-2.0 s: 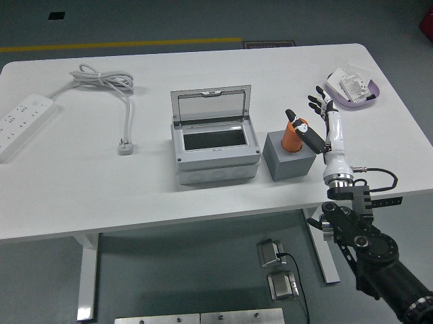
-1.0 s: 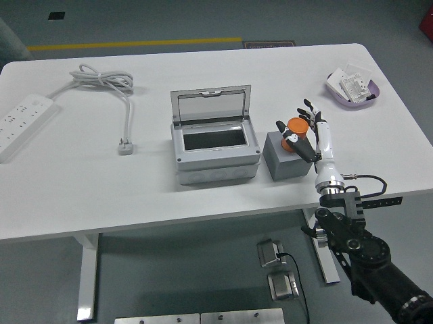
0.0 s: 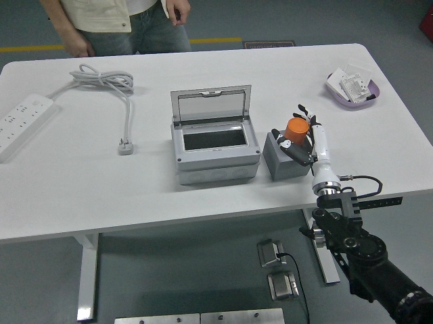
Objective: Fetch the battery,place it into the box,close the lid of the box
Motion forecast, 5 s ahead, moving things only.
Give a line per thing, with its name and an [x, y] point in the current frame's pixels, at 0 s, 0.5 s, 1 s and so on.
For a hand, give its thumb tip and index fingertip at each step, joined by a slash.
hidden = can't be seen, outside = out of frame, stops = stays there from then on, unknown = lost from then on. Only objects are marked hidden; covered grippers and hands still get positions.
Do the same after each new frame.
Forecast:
orange cylindrical battery: [294, 135] [295, 135] [295, 135] [295, 136] [293, 138] [293, 128] [294, 109] [270, 94] [248, 95] [228, 108] [222, 116]
white and black robot hand: [274, 131]/[300, 106] [280, 130]/[297, 107] [283, 129]/[294, 109] [283, 129]/[290, 113] [281, 128]/[281, 120] [279, 120]/[279, 111] [279, 102]/[278, 93] [253, 90]/[249, 84] [230, 96]/[227, 85] [212, 113]/[208, 98] [207, 121]/[201, 109]
human hand on the left: [92, 54]/[87, 59] [122, 42]/[118, 44] [139, 44]/[133, 46] [163, 54]/[157, 62] [193, 71]/[194, 90] [191, 80]/[194, 103] [195, 85]/[199, 107] stops
human hand on the right: [174, 24]/[180, 23] [195, 67]/[199, 74] [202, 88]/[205, 107] [200, 90]/[204, 115] [200, 85]/[205, 114] [201, 83]/[205, 114] stops
second person's hand: outside outside outside outside [357, 243]/[356, 252] [291, 254]/[295, 261] outside outside outside outside outside

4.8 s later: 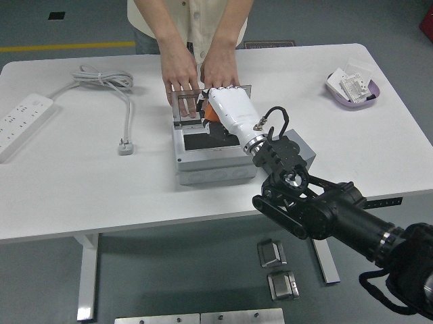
orange cylindrical battery: [219, 115] [227, 117] [228, 118] [228, 119] [228, 120] [220, 129] [210, 141] hidden hidden hidden hidden
white and black robot hand: [204, 119]/[198, 107] [212, 123]/[206, 111] [212, 122]/[208, 112] [212, 122]/[207, 113] [211, 121]/[206, 110] [209, 119]/[204, 106] [202, 119]/[199, 106] [199, 109]/[197, 94] [224, 77]/[224, 62] [237, 68]/[246, 55] [223, 77]/[239, 67]
human hand on the left: [197, 86]/[199, 108] [197, 87]/[197, 105] [197, 88]/[196, 103] [197, 89]/[195, 101] [197, 90]/[193, 101] [196, 90]/[193, 103] [196, 90]/[193, 107] [196, 90]/[193, 114] stops

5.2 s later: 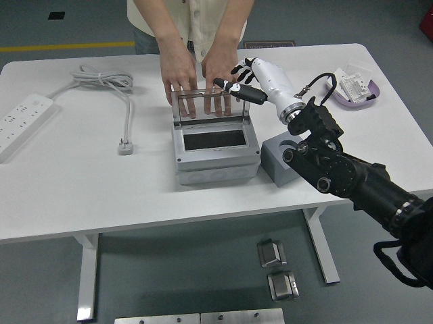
transparent box lid: [211, 105] [211, 107] [211, 111] [211, 114] [212, 117] [212, 122] [213, 130] [214, 134] stops
white and black robot hand: [216, 81]/[232, 72] [209, 89]/[224, 80] [203, 101]/[220, 88] [199, 113]/[216, 97] [196, 120]/[212, 103] [203, 126]/[219, 111] [207, 125]/[223, 111] [230, 112]/[247, 98] [273, 88]/[288, 77] [338, 70]/[343, 66] [363, 74]/[362, 73]
human hand on the left: [196, 90]/[194, 117] [196, 91]/[194, 117] [195, 92]/[193, 116] [195, 92]/[193, 115] [195, 91]/[192, 112] [199, 90]/[194, 117] [162, 48]/[157, 60] [124, 31]/[116, 36] [35, 34]/[28, 31] outside outside

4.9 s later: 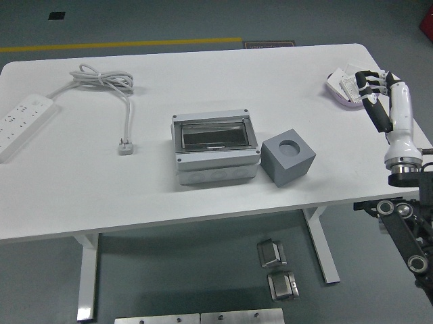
white and black robot hand: [359, 75]/[358, 73] [382, 72]/[380, 72] [404, 63]/[394, 63] [404, 47]/[373, 49] [378, 42]/[327, 49] [378, 44]/[331, 47] [383, 33]/[325, 41] [388, 24]/[318, 33] [398, 17]/[327, 22] [423, 0]/[391, 1] [375, 21]/[387, 31]

